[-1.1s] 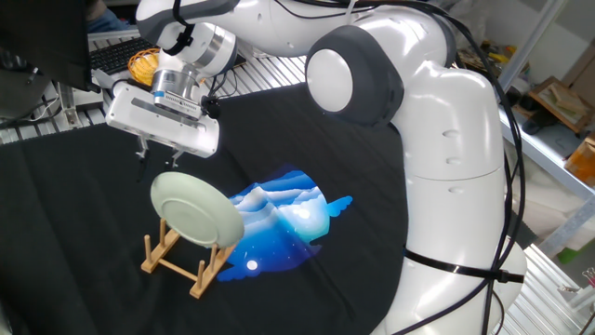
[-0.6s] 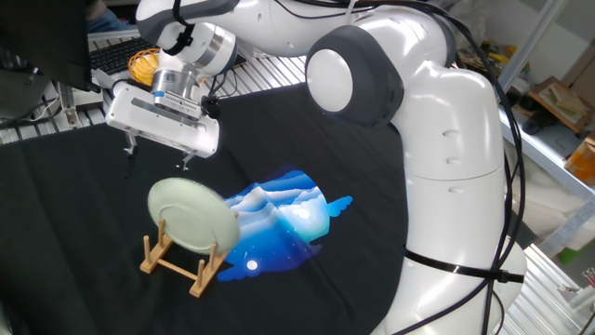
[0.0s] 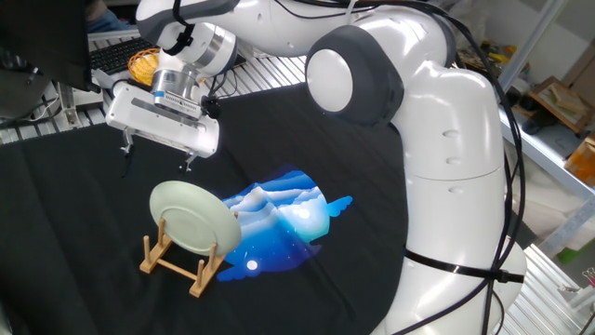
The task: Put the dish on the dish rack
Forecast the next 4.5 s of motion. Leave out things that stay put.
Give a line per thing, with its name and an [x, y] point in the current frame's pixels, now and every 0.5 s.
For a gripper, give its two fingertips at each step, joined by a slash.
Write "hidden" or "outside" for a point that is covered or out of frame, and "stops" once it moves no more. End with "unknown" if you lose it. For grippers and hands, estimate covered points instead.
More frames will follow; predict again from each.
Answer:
gripper: [166, 190]/[137, 182] [176, 186]/[130, 177] [178, 178]/[132, 174] [181, 167]/[135, 168] [183, 163]/[137, 165] [183, 163]/[137, 165] [183, 163]/[137, 165] [179, 132]/[179, 132] [203, 121]/[203, 121] [225, 113]/[225, 113]

